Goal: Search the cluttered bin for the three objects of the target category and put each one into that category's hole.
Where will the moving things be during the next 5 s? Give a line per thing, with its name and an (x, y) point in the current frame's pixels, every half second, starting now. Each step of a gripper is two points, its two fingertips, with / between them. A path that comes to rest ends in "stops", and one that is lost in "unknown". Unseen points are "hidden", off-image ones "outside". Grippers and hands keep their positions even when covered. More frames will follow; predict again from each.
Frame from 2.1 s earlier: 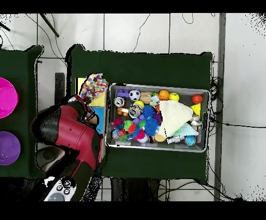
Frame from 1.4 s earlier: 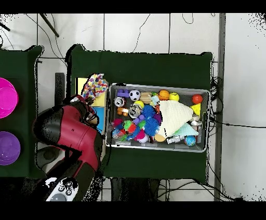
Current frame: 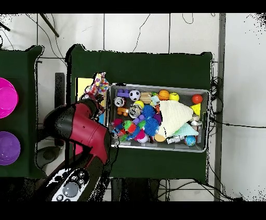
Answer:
multicoloured polka-dot cloth: (98, 86) (98, 86) (100, 86) (105, 86) (103, 90) (102, 95) (105, 107) (103, 114) (102, 112) (103, 104) (103, 99)
gripper: (103, 97)/(103, 97) (103, 99)/(103, 99) (105, 98)/(105, 98) (118, 99)/(118, 99) (110, 101)/(110, 101) (96, 112)/(96, 112) (93, 119)/(93, 119) (83, 121)/(83, 121) (88, 114)/(88, 114) (93, 107)/(93, 107) (98, 100)/(98, 100)

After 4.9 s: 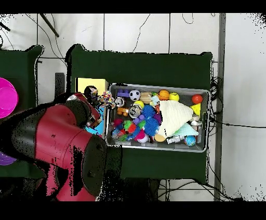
multicoloured polka-dot cloth: (105, 99) (96, 98) (88, 100) (81, 100) (82, 101) (83, 94) (82, 93) (83, 94) (87, 94) (87, 93) (87, 92)
gripper: (99, 101)/(99, 101) (91, 100)/(91, 100) (75, 103)/(75, 103) (71, 102)/(71, 102) (73, 99)/(73, 99) (73, 93)/(73, 93) (73, 91)/(73, 91) (75, 94)/(75, 94) (79, 94)/(79, 94) (79, 91)/(79, 91) (79, 91)/(79, 91)

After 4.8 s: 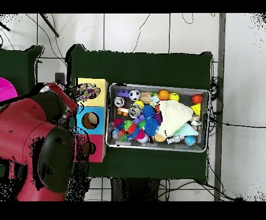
multicoloured polka-dot cloth: (88, 92) (87, 90) (88, 86) (89, 84) (94, 86) (94, 88) (93, 89) (93, 89) (94, 87) (94, 87) (93, 85)
gripper: (79, 91)/(79, 91) (79, 89)/(79, 89) (79, 83)/(79, 83) (82, 82)/(82, 82) (87, 85)/(87, 85) (87, 86)/(87, 86) (86, 87)/(86, 87) (87, 87)/(87, 87) (89, 86)/(89, 86) (89, 85)/(89, 85) (88, 84)/(88, 84)

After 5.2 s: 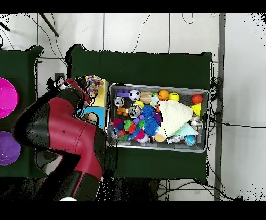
multicoloured polka-dot cloth: (92, 84) (94, 81) (95, 79) (95, 79) (95, 81) (94, 86) (92, 87) (90, 88) (87, 88) (87, 89) (90, 90)
gripper: (87, 81)/(87, 81) (91, 76)/(91, 76) (92, 74)/(92, 74) (91, 76)/(91, 76) (97, 84)/(97, 84) (95, 91)/(95, 91) (89, 92)/(89, 92) (84, 93)/(84, 93) (84, 91)/(84, 91) (83, 96)/(83, 96) (93, 95)/(93, 95)

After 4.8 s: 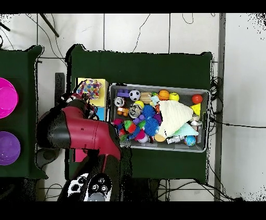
multicoloured polka-dot cloth: (89, 89) (93, 91) (93, 94) (90, 96) stops
gripper: (89, 96)/(89, 96) (100, 96)/(100, 96) (102, 106)/(107, 110) (106, 109)/(109, 111) (112, 115)/(112, 115) (121, 113)/(121, 113) (115, 114)/(115, 115) (103, 108)/(108, 116) (96, 107)/(102, 116) (92, 107)/(97, 115) (94, 112)/(94, 112)

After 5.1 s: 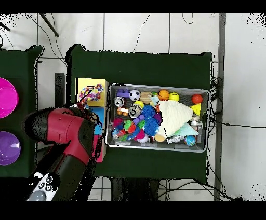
gripper: (94, 112)/(94, 112) (93, 111)/(93, 111) (93, 107)/(93, 107) (94, 102)/(94, 102) (97, 103)/(97, 103) (99, 106)/(104, 114) (100, 106)/(105, 114) (90, 104)/(96, 113) (79, 99)/(85, 109) (72, 94)/(78, 103) (74, 94)/(80, 102)

